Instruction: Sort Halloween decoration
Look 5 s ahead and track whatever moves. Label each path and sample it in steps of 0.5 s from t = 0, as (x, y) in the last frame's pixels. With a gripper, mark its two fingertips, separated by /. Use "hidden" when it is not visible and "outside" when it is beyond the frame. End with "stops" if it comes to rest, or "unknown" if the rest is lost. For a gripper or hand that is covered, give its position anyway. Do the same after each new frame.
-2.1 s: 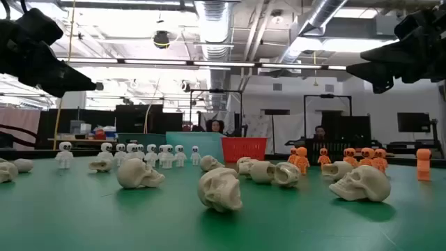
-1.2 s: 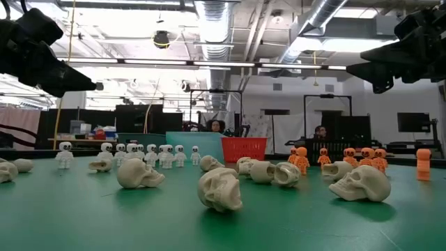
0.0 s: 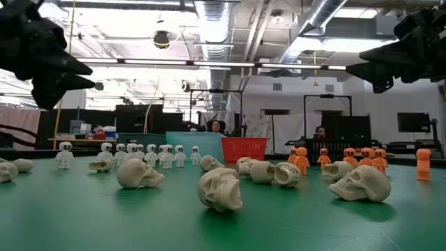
robot's left gripper: (94, 80)/(93, 70) (99, 80)/(100, 69) (98, 1)/outside outside outside outside outside outside stops
robot's right gripper: (356, 65)/(343, 77) (353, 58)/(344, 82) outside/(346, 25) outside outside (258, 14)/(261, 29) (209, 69)/(214, 78) (191, 122)/(198, 125) (187, 147)/(195, 146) (192, 151)/(199, 150) (191, 149)/(198, 149)

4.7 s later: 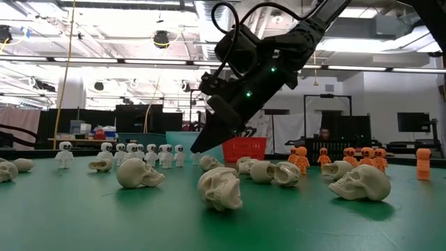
robot's right gripper: (192, 151)/(199, 150) (189, 147)/(195, 147) (189, 148)/(194, 147) (189, 159)/(195, 159) (192, 159)/(193, 159) (179, 117)/(179, 118) (197, 106)/(197, 106) (203, 132)/(204, 132) (200, 130)/(205, 130) (179, 83)/(180, 88) (168, 77)/(166, 81)

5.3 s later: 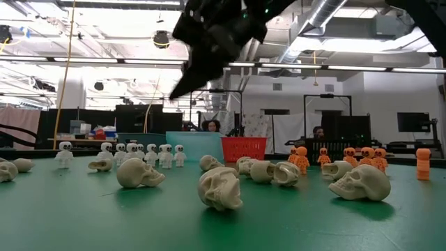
white skeleton figure: (180, 156) (180, 156) (178, 157) (166, 161) (166, 161) (165, 161) (163, 162) (162, 161) (163, 153) (173, 124) (185, 100)
white skeleton figure: (167, 157) (167, 157) (167, 157) (167, 157) (167, 157) (169, 156) (174, 164) stops
white skeleton figure: (151, 156) (151, 156) (151, 156) (150, 156) (150, 156) (150, 156) (150, 156) (150, 156) (147, 159) (142, 163) (142, 163)
robot's right gripper: (172, 96)/(170, 100) (171, 124)/(168, 125) (181, 142)/(178, 143) (177, 145)/(174, 144) (174, 154)/(171, 153) (174, 159)/(171, 157) (172, 158)/(170, 156) (172, 158)/(172, 158) (173, 153)/(173, 153) (177, 111)/(177, 111) (201, 108)/(201, 108)

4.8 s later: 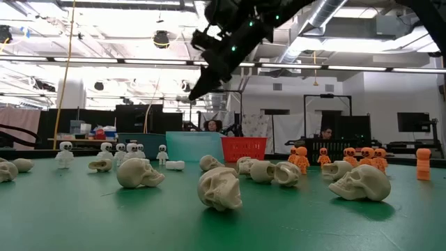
orange skeleton figure: (423, 165) (423, 165) (423, 165) (423, 165) (423, 165) (423, 165) (423, 165) (423, 165) (421, 166) (417, 169) (396, 147)
robot's right gripper: (191, 98)/(191, 98) (204, 121)/(204, 121) (204, 115)/(207, 115) (255, 29)/(257, 32) (343, 34)/(344, 40) (399, 91)/(398, 95) (409, 112)/(410, 116) (399, 128)/(403, 131) (418, 171)/(424, 169) (431, 187)/(434, 186) (439, 157)/(439, 157)

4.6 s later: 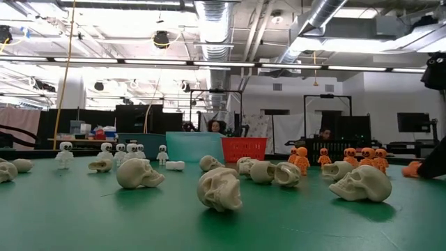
orange skeleton figure: (416, 170) (391, 142) (366, 113) (341, 84) (323, 102) (321, 121) (324, 128) (332, 130) (338, 126) hidden hidden
robot's right gripper: (432, 186)/(434, 185) (433, 143)/(433, 143) (368, 86)/(368, 86) (343, 84)/(343, 84) (325, 100)/(325, 100) (322, 121)/(322, 121) (315, 119)/(321, 121) (321, 120)/(328, 124) (331, 118)/(336, 120) (334, 128)/(339, 129) (335, 81)/(336, 88)

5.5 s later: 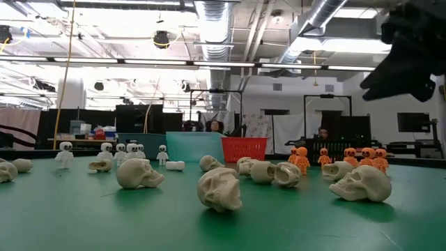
orange skeleton figure: (380, 163) (380, 163) (381, 163) (377, 148) (354, 99) (345, 74) hidden hidden hidden hidden hidden
robot's right gripper: (362, 91)/(363, 100) (372, 146)/(376, 150) (371, 173)/(377, 175) (372, 166)/(373, 166) (349, 103)/(351, 103) (340, 80)/(341, 81) (329, 112)/(331, 112) (324, 114)/(332, 117) (359, 118)/(360, 119) (356, 139)/(356, 139) (324, 142)/(324, 142)

